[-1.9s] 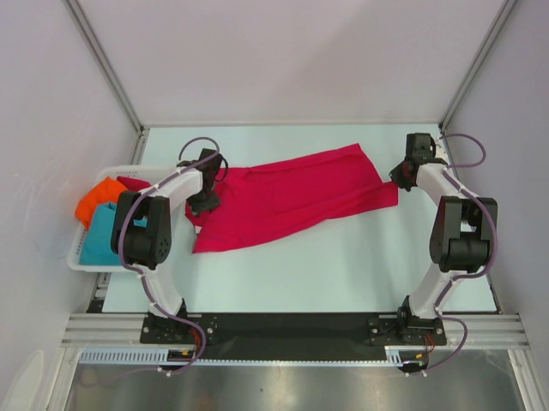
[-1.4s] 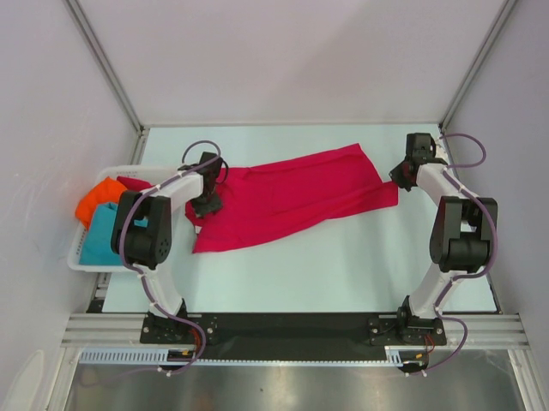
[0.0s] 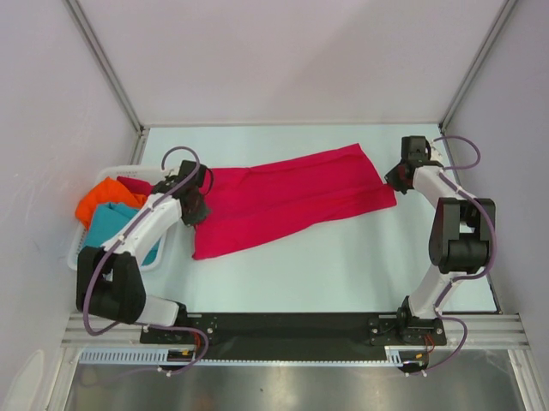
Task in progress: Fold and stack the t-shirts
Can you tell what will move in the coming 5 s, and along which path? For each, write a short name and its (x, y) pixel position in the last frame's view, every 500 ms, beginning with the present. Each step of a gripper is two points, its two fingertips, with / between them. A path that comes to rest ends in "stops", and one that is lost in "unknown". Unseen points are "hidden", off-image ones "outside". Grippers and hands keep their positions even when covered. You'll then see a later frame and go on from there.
robot's left gripper: (199, 221)/(199, 221) (192, 234)/(192, 234) (192, 240)/(192, 240) (191, 244)/(197, 240) (194, 243)/(202, 238) (199, 233)/(207, 229) (199, 232)/(207, 228) (200, 245)/(208, 241) (201, 255)/(209, 251) (211, 260)/(211, 260) (202, 255)/(202, 255)
robot's right gripper: (391, 184)/(391, 184) (391, 179)/(391, 179) (393, 177)/(393, 177) (392, 194)/(392, 194) (389, 188)/(389, 188) (384, 173)/(384, 173) (377, 185)/(380, 187) (383, 181)/(386, 183) (384, 194)/(387, 196) (389, 193)/(392, 195) (390, 194)/(392, 196)

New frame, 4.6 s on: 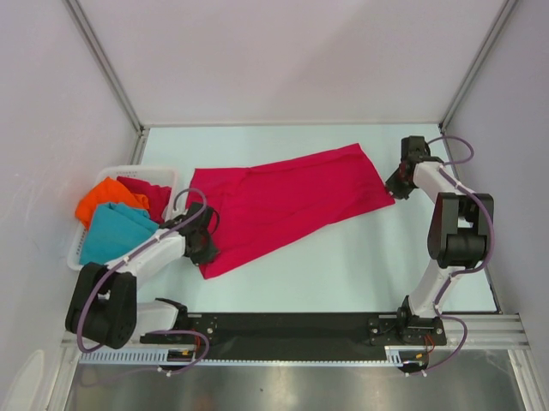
crimson t-shirt: (286, 205) (285, 206) (284, 207) (284, 207) (284, 207) (284, 207) (284, 207) (284, 207) (284, 207) (287, 210) (293, 215)
robot's left gripper: (211, 260)/(211, 260) (201, 255)/(201, 255) (195, 261)/(195, 261) (191, 266)/(202, 259) (192, 262)/(202, 255) (194, 258)/(205, 251) (197, 256)/(208, 249) stops
robot's right gripper: (389, 193)/(392, 195) (390, 194)/(392, 196) (390, 194)/(392, 196) (389, 194)/(391, 196) (385, 193)/(387, 195) (391, 198)/(392, 199) (411, 217)/(413, 218) (396, 198)/(403, 203) (384, 199)/(392, 207) (389, 206)/(389, 206) (406, 215)/(406, 215)

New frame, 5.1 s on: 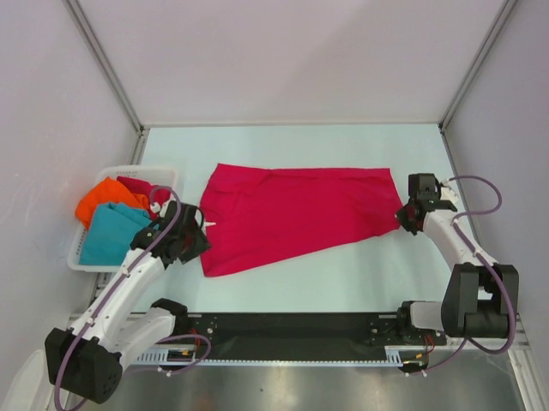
crimson t-shirt: (294, 216) (296, 218) (296, 218) (297, 218) (299, 218) (302, 218) (303, 222) (303, 227) stops
robot's left gripper: (197, 253)/(208, 247) (196, 254)/(206, 247) (205, 257)/(216, 251) (209, 272)/(219, 267) (216, 267)/(216, 267) (210, 253)/(210, 253) (208, 254)/(208, 254) (206, 251)/(208, 250) (208, 247)/(214, 244) (224, 203)/(230, 201) (211, 193)/(222, 191)
robot's right gripper: (403, 223)/(403, 223) (405, 233)/(405, 233) (404, 233)/(404, 233) (408, 230)/(408, 230) (413, 227)/(413, 227) (414, 227)/(414, 227) (415, 234)/(415, 234) (412, 233)/(416, 237) (407, 227)/(411, 231) (398, 195)/(401, 198) (399, 191)/(403, 194)

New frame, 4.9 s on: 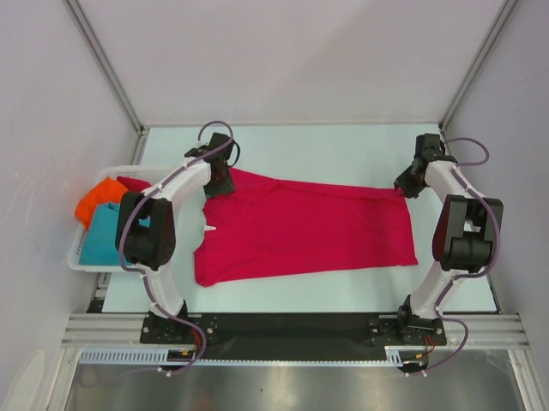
robot's left gripper: (215, 198)/(226, 195) (204, 192)/(217, 190) (210, 196)/(221, 194) (212, 187)/(225, 184) (208, 183)/(221, 179) (217, 174)/(230, 170) (221, 177)/(233, 173) (216, 183)/(229, 180) (220, 188)/(226, 186) (223, 186)/(223, 186) (217, 173)/(217, 173)
robot's right gripper: (398, 190)/(401, 194) (401, 193)/(404, 196) (409, 194)/(411, 197) (412, 195)/(415, 198) (413, 196)/(415, 199) (413, 196)/(416, 199) (414, 198)/(416, 201) (414, 198)/(416, 201) (414, 199)/(416, 201) (409, 195)/(412, 198) (399, 193)/(402, 196)

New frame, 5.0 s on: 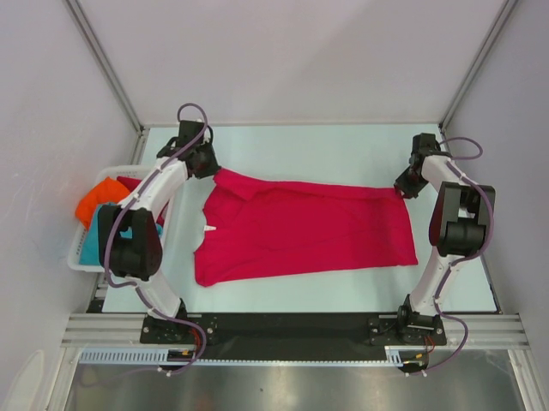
crimson t-shirt: (303, 229) (303, 229) (303, 229) (303, 229) (303, 231) (303, 235) (304, 240) stops
robot's left gripper: (217, 172)/(217, 172) (217, 179)/(217, 179) (217, 179)/(217, 179) (217, 179)/(217, 179) (215, 179)/(215, 179) (206, 186)/(206, 186) (202, 208)/(202, 208) (194, 219)/(210, 214) (194, 220)/(212, 214) (208, 241)/(225, 234) (218, 245)/(232, 239)
robot's right gripper: (399, 194)/(402, 196) (399, 195)/(402, 198) (397, 203)/(400, 206) (398, 204)/(398, 204) (400, 197)/(400, 197) (414, 202)/(414, 202) (413, 211)/(413, 211) (412, 214)/(413, 216) (411, 216)/(414, 218) (404, 213)/(407, 215) (403, 212)/(406, 214)

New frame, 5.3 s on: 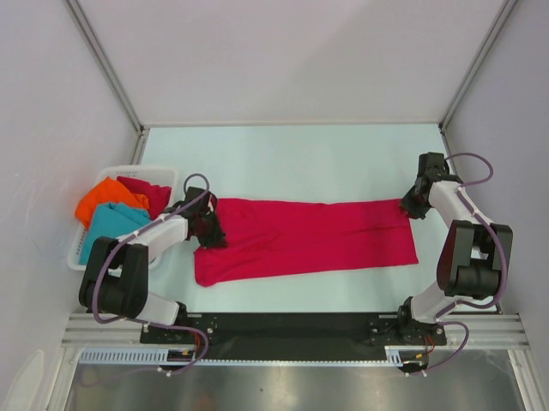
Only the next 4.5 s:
robot's left gripper: (226, 244)/(226, 244) (222, 242)/(222, 242) (242, 226)/(246, 226) (241, 254)/(244, 256) (244, 254)/(247, 256) (251, 249)/(254, 251) (256, 251)/(259, 252) (255, 250)/(258, 252) (251, 248)/(253, 250) (250, 246)/(251, 247)

